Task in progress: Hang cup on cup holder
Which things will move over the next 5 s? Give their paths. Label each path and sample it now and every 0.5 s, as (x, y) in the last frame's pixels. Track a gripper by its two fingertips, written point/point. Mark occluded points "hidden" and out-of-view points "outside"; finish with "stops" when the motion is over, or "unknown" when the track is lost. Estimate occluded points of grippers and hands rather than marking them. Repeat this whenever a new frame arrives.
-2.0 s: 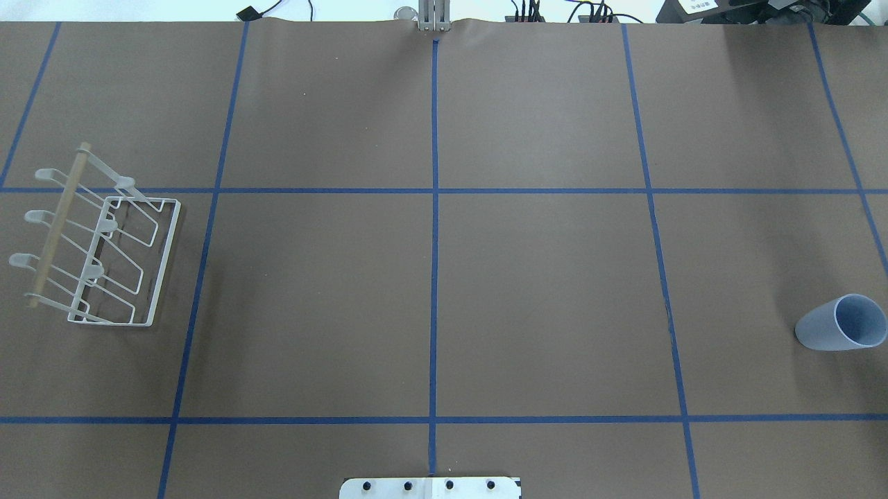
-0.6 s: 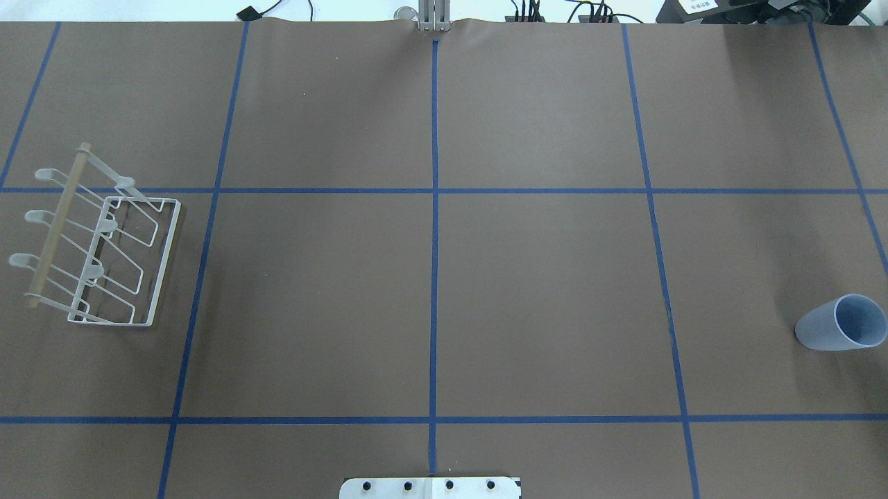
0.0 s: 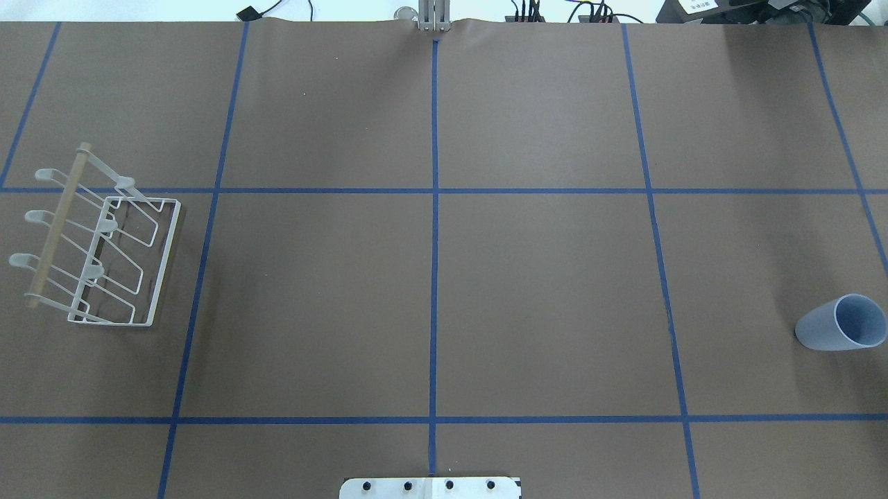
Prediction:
light blue cup: (841, 323) (841, 323) (841, 323) (841, 323) (841, 323) (841, 323) (841, 322) (834, 309) (808, 272) (747, 203) (672, 149)
robot's left gripper: outside outside outside outside outside outside outside outside outside outside/(25, 161) (86, 143)/(140, 140)
robot's right gripper: outside outside outside (883, 296)/outside (862, 318)/outside (856, 325)/outside (859, 323)/(870, 317) (859, 308)/(862, 307) (829, 271)/(831, 271) (767, 205)/(769, 204) (699, 155)/(702, 156)

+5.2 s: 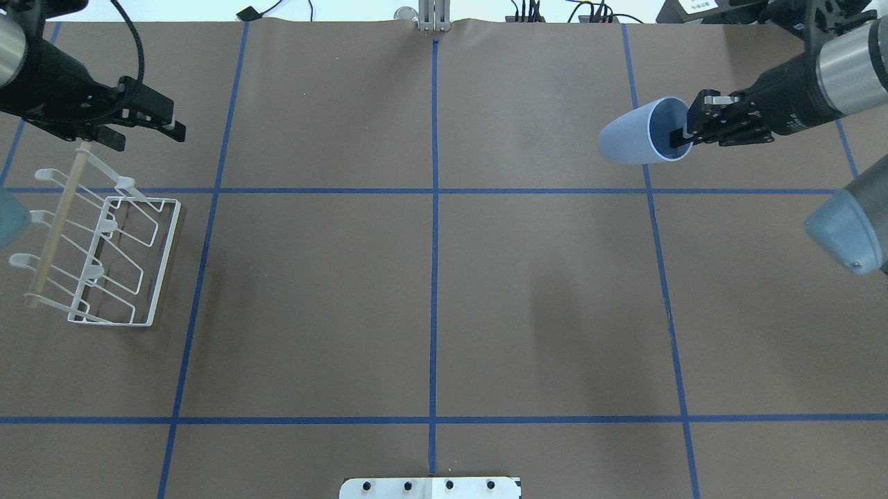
light blue cup: (645, 132) (591, 140) (536, 148) (487, 155) (461, 159) (454, 151) (451, 146) (445, 158) (454, 177) (456, 181) (456, 188)
robot's left gripper: (124, 143)/(179, 135) (211, 146)/(264, 124) (280, 162)/(322, 130) (329, 170)/(366, 130) (356, 159)/(383, 101) (367, 146)/(375, 77) (389, 172)/(389, 97) (402, 192)/(396, 114) (404, 197)/(395, 116) (413, 219)/(405, 138) (418, 236)/(408, 154)
robot's right gripper: (669, 146)/(671, 146) (601, 147)/(603, 149) (551, 162)/(553, 164) (511, 179)/(512, 181) (486, 186)/(488, 189) (480, 183)/(482, 186) (473, 180)/(474, 184) (470, 197)/(470, 201) (480, 210)/(481, 214) (481, 214)/(481, 217) (482, 223)/(482, 226)

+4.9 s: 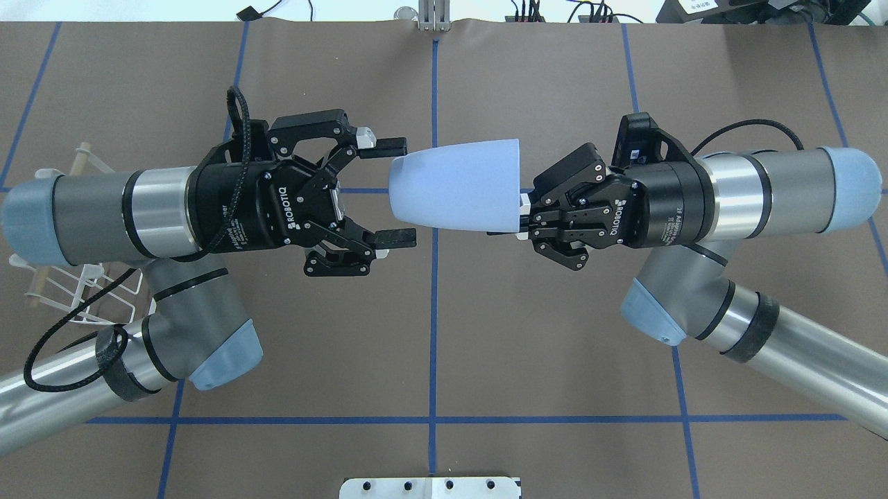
light blue cup: (457, 186) (454, 196) (452, 204) (451, 210) (442, 203) (398, 153) (297, 105) (200, 68) (127, 85) (95, 123) (101, 154)
robot's left gripper: (416, 232)/(406, 150) (421, 242)/(412, 160) (426, 243)/(417, 164) (430, 245)/(424, 181) (421, 237)/(413, 172) (354, 170)/(345, 115) (275, 123)/(282, 86) (171, 69)/(198, 47) (91, 77)/(132, 74) (57, 109)/(104, 113) (64, 137)/(111, 143)
robot's right gripper: (482, 221)/(482, 225) (479, 233)/(479, 236) (476, 240)/(476, 243) (478, 228)/(477, 251) (514, 179)/(508, 245) (586, 165)/(578, 209) (663, 150)/(663, 175) (726, 153)/(743, 162) (795, 148)/(831, 142) (842, 154)/(885, 142) (861, 169)/outside

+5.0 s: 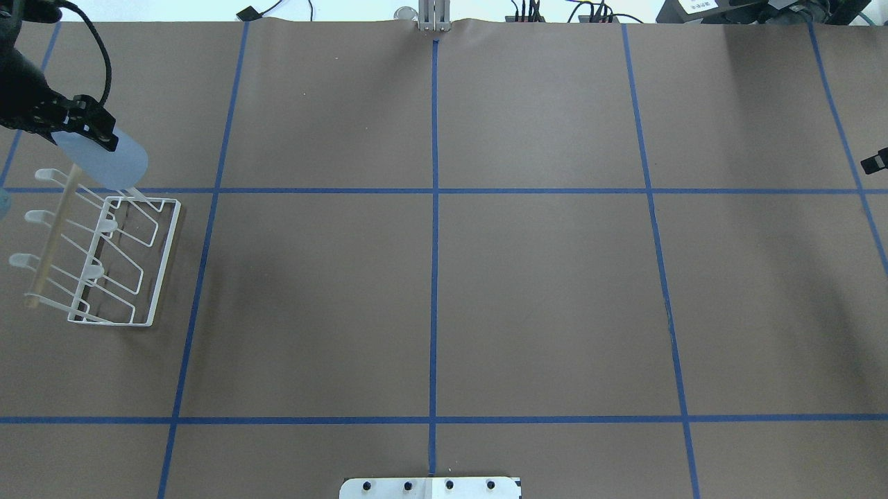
light blue cup: (101, 155) (109, 166) (124, 184) (133, 195) (136, 196) (148, 202) stops
robot's left gripper: (65, 138)/(112, 144) (74, 151)/(120, 157) (90, 167)/(134, 173) (102, 179)/(145, 185) (104, 178)/(147, 185) (96, 169)/(152, 177) (28, 131)/(85, 146) outside outside outside outside
robot's right gripper: (861, 170)/outside (865, 170)/outside (863, 170)/outside (862, 170)/outside (862, 171)/outside (860, 169)/outside (869, 135)/outside outside outside outside outside

